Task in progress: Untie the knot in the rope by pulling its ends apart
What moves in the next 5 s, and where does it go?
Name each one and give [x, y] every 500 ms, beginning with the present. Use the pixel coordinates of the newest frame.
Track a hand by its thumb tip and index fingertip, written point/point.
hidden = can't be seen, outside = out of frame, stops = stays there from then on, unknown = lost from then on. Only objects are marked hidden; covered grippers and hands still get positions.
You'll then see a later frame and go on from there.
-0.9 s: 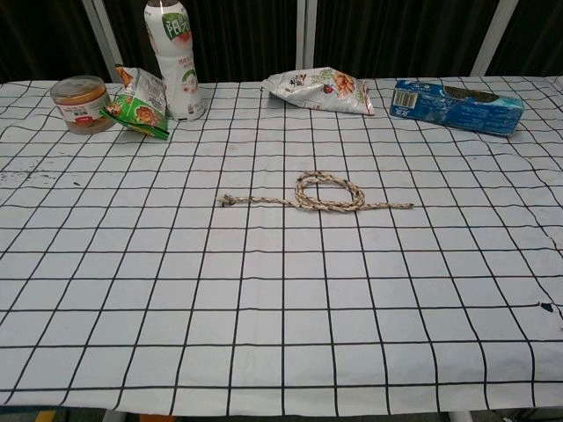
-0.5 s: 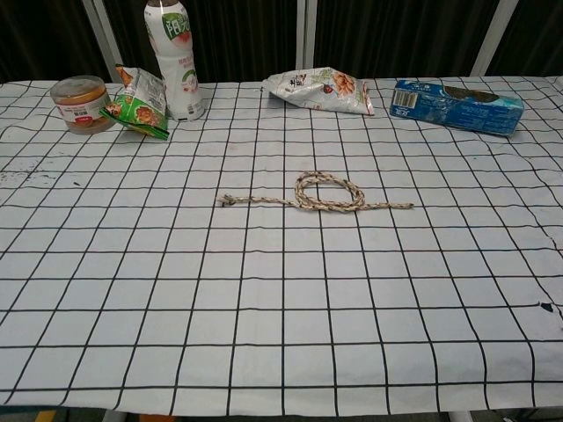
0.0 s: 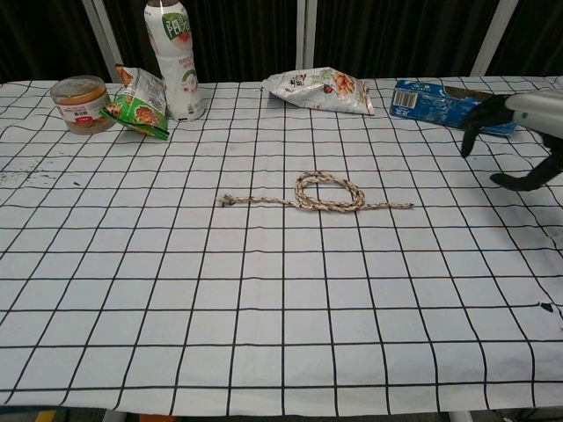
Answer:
beige braided rope: [323, 195] [323, 195] [323, 195] [323, 195] [325, 194] [327, 192] [341, 190] stops
left robot hand: outside outside outside outside outside outside [106, 200]/[151, 137] [232, 212]/[252, 178] [259, 206]/[271, 185] [271, 205]/[278, 193] [267, 206]/[270, 198]
right robot hand: [492, 178]/[464, 156] [413, 197]/[397, 180] [400, 211]/[388, 199] [390, 208]/[383, 201] [391, 200]/[387, 195] [396, 189]/[391, 185] [411, 168]/[407, 163] [409, 166]/[405, 162] stops

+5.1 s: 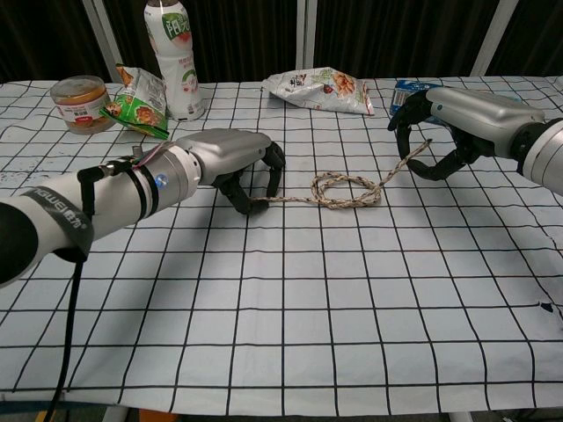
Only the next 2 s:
beige braided rope: [340, 190] [341, 187] [333, 171] [304, 193] [310, 202]
left robot hand: [267, 205]/[269, 198] [263, 194]/[267, 190] [150, 134]/[156, 127] [53, 152]/[58, 147] [62, 174]/[67, 169]
right robot hand: [409, 163]/[406, 157] [412, 160]/[408, 156] [506, 127]/[501, 120] outside outside

